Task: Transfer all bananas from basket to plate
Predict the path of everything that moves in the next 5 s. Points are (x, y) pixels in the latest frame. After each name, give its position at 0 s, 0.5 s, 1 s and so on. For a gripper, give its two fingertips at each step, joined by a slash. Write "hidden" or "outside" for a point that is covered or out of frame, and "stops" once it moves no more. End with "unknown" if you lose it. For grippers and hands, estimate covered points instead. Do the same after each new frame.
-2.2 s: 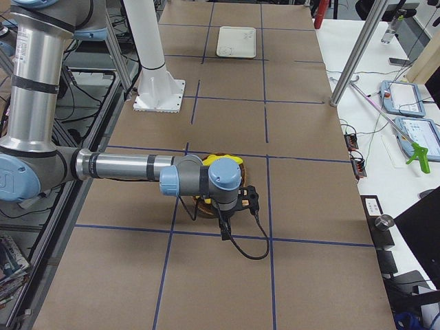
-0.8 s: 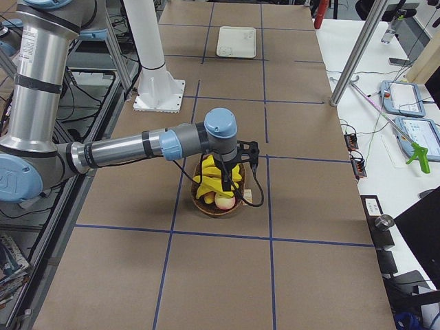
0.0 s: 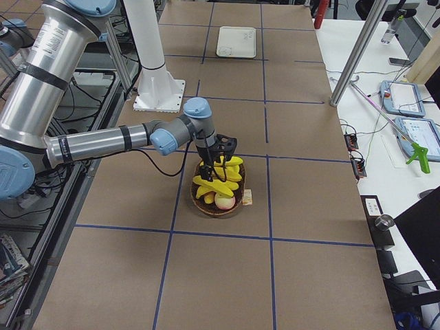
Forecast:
straighter yellow banana: (214, 186) (214, 186) (214, 186) (214, 185) (214, 184) (217, 168) (220, 152) (226, 134) (232, 116) (232, 103) (233, 91)
robot's left gripper: outside/(227, 0) outside/(227, 0) outside/(227, 0) outside/(227, 0) outside/(227, 0) outside/(227, 0) outside outside outside/(243, 0) (251, 13)/(248, 16) (248, 32)/(248, 33)
robot's right gripper: (219, 163)/(212, 180) (212, 168)/(205, 183) (207, 173)/(200, 187) (204, 178)/(198, 191) (204, 181)/(199, 191) (204, 180)/(201, 186) (207, 157)/(204, 163) (215, 132)/(214, 139) (222, 113)/(221, 120) (223, 96)/(222, 102) (223, 86)/(222, 93)

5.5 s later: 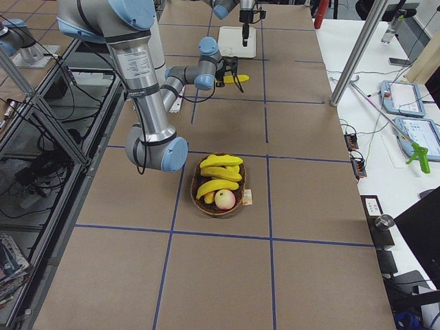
straighter yellow banana: (234, 79) (234, 74) (235, 69) (234, 66) (233, 64) (233, 63) (232, 63) (235, 60) (239, 56) (240, 51) (239, 43)
robot's left gripper: (244, 46)/(245, 48) (241, 52)/(243, 53) (239, 58)/(240, 59) (238, 63)/(240, 65) (237, 65)/(239, 67) (237, 66)/(238, 67) (237, 65)/(238, 66) (238, 65)/(238, 66) (242, 62)/(244, 63) (245, 51)/(247, 53) (244, 40)/(246, 43)
robot's right gripper: (224, 79)/(223, 86) (227, 76)/(226, 83) (226, 72)/(226, 78) (224, 66)/(224, 73) (223, 64)/(223, 70) (223, 64)/(223, 70) (223, 63)/(223, 71) (222, 56)/(222, 72) (218, 60)/(217, 75) (216, 69)/(214, 83) (221, 81)/(220, 94)

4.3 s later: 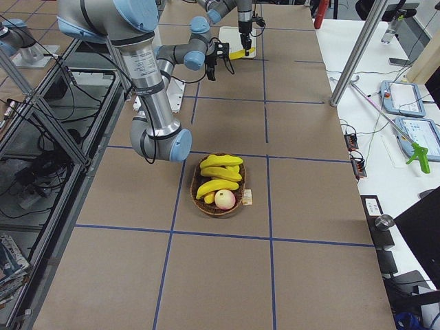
straighter yellow banana: (241, 54) (239, 46) (240, 36) (243, 26) (241, 24) (238, 26) (235, 28) stops
robot's left gripper: (246, 55)/(247, 57) (244, 44)/(246, 47) (244, 30)/(246, 32) (248, 21)/(249, 24) (248, 24)/(250, 26) (244, 25)/(246, 27) (241, 27)/(243, 29) (241, 27)/(245, 30) (241, 24)/(246, 29) stops
robot's right gripper: (215, 65)/(214, 80) (219, 76)/(217, 89) (225, 90)/(226, 103) (231, 107)/(234, 122) (232, 117)/(236, 132) (232, 117)/(236, 132) (230, 116)/(235, 131) (230, 116)/(235, 131) (229, 119)/(233, 134) (223, 131)/(227, 146) (217, 140)/(220, 154)

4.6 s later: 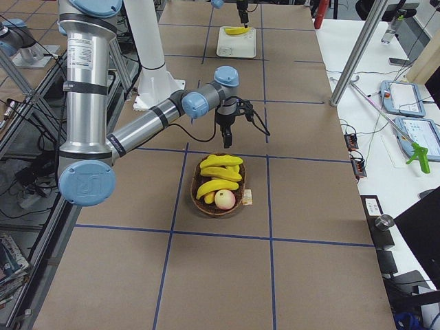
curved yellow banana: (221, 161) (221, 161) (221, 161) (221, 161) (221, 161) (221, 158) (221, 153) (228, 132) (230, 116) (230, 103) (228, 93)
robot's left gripper: (242, 24)/(246, 28) (242, 24)/(246, 28) (242, 24)/(245, 29) (242, 24)/(245, 29) (242, 24)/(245, 29) (242, 24)/(245, 29) (242, 24)/(245, 29) (242, 24)/(245, 28) (244, 24)/(245, 26) (246, 32)/(247, 33) (242, 43)/(245, 42)
robot's right gripper: (223, 133)/(226, 148) (216, 142)/(218, 156) (212, 150)/(215, 163) (211, 154)/(214, 166) (212, 157)/(214, 167) (212, 160)/(213, 165) (213, 154)/(214, 159) (219, 133)/(219, 139) (221, 113)/(221, 120) (222, 102)/(221, 109) (220, 91)/(219, 98)

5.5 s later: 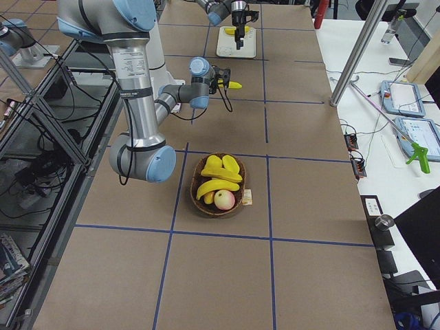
curved yellow banana: (227, 85) (225, 79) (223, 74) (223, 72) (223, 72) (223, 72) (223, 72) (223, 72) (224, 72) (226, 70) (228, 64)
robot's left gripper: (239, 50)/(242, 48) (233, 63)/(236, 60) (231, 71)/(234, 69) (230, 75)/(232, 73) (229, 76)/(231, 75) (228, 77)/(230, 76) (228, 78)/(229, 77) (228, 78)/(229, 77) (229, 78)/(230, 77) (232, 77)/(233, 76) (239, 73)/(241, 74)
robot's right gripper: (218, 82)/(217, 88) (215, 74)/(215, 80) (213, 70)/(213, 77) (213, 69)/(213, 76) (213, 69)/(213, 75) (214, 69)/(213, 75) (214, 69)/(213, 75) (214, 69)/(213, 75) (214, 65)/(213, 78) (214, 64)/(212, 80) (213, 67)/(210, 83)

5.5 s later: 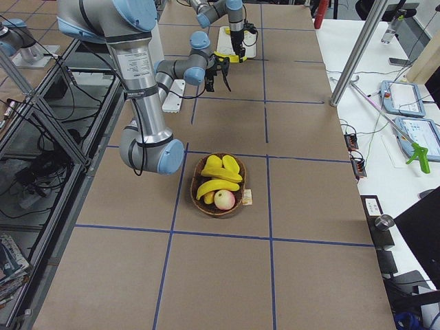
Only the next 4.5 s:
curved yellow banana: (230, 58) (233, 45) (236, 33) (238, 28) (238, 32) (238, 34) stops
robot's left gripper: (239, 61)/(241, 64) (239, 47)/(242, 50) (245, 31)/(249, 34) (248, 25)/(251, 26) (248, 29)/(252, 30) (247, 31)/(251, 32) (246, 30)/(251, 31) (244, 28)/(253, 30) (245, 28)/(254, 29) (235, 32)/(242, 35)
robot's right gripper: (215, 76)/(213, 91) (221, 88)/(220, 101) (227, 98)/(228, 113) (231, 110)/(233, 125) (231, 113)/(233, 128) (231, 112)/(233, 127) (231, 112)/(233, 127) (230, 111)/(233, 126) (230, 112)/(233, 128) (232, 119)/(234, 134)

